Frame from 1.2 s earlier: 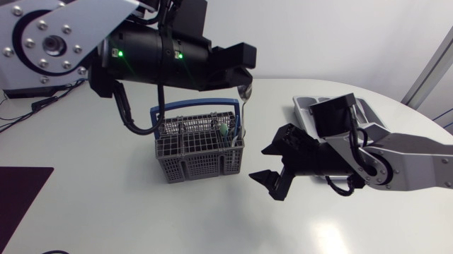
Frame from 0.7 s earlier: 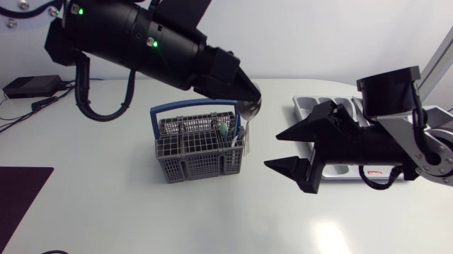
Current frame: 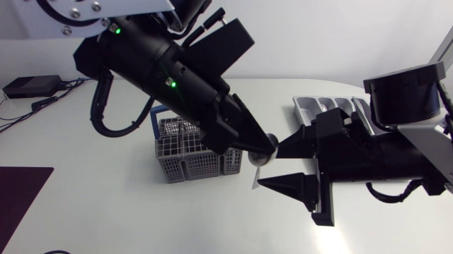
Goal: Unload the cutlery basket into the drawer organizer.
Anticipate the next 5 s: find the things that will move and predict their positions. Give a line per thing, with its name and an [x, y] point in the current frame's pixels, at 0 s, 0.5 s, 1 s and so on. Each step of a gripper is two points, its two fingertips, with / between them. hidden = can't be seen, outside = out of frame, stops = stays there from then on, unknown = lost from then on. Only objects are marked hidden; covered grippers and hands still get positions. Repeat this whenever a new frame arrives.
metal spoon: [260, 159] [261, 165] [261, 169] [283, 152] [307, 122] [332, 102] [337, 103] [336, 109] [335, 115] stops
robot's left gripper: [270, 160]/[271, 160] [270, 167]/[271, 168] [271, 168]/[271, 168] [260, 128]/[274, 144] [238, 114]/[258, 129] [219, 118]/[238, 134] [211, 118]/[229, 134] [207, 121]/[225, 138] [205, 118]/[223, 135] [204, 119]/[222, 136] [216, 140]/[234, 167]
robot's right gripper: [256, 184]/[262, 157] [256, 179]/[258, 168] [256, 180]/[256, 179] [275, 172]/[275, 172] [307, 125]/[307, 125] [334, 104]/[334, 104] [338, 101]/[338, 101] [335, 110]/[335, 110] [332, 115]/[335, 114] [325, 107]/[338, 104] [311, 115]/[330, 109]

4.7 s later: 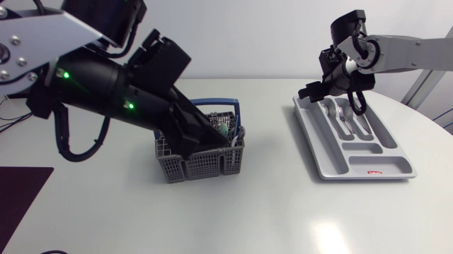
thin blue straw: [231, 140] [231, 140] [231, 140] [231, 140] [230, 141] [229, 142] [228, 137] [227, 132] [238, 134] [252, 138] [255, 141]
robot's left gripper: [209, 129]/[227, 151] [216, 143]/[230, 170] [214, 123]/[229, 147] [222, 129]/[232, 146] [227, 137]/[230, 141] [227, 139]/[227, 140] [224, 131]/[224, 131] [226, 117]/[226, 117] [237, 112]/[237, 112] [249, 119]/[249, 119] [249, 117]/[249, 117]
robot's right gripper: [315, 99]/[332, 94] [299, 122]/[319, 113] [288, 142]/[306, 129] [283, 150]/[301, 137] [281, 151]/[298, 138] [275, 152]/[293, 137] [270, 161]/[287, 144] [265, 160]/[282, 141] [253, 163]/[268, 141] [249, 160]/[260, 143] [252, 155]/[254, 152]

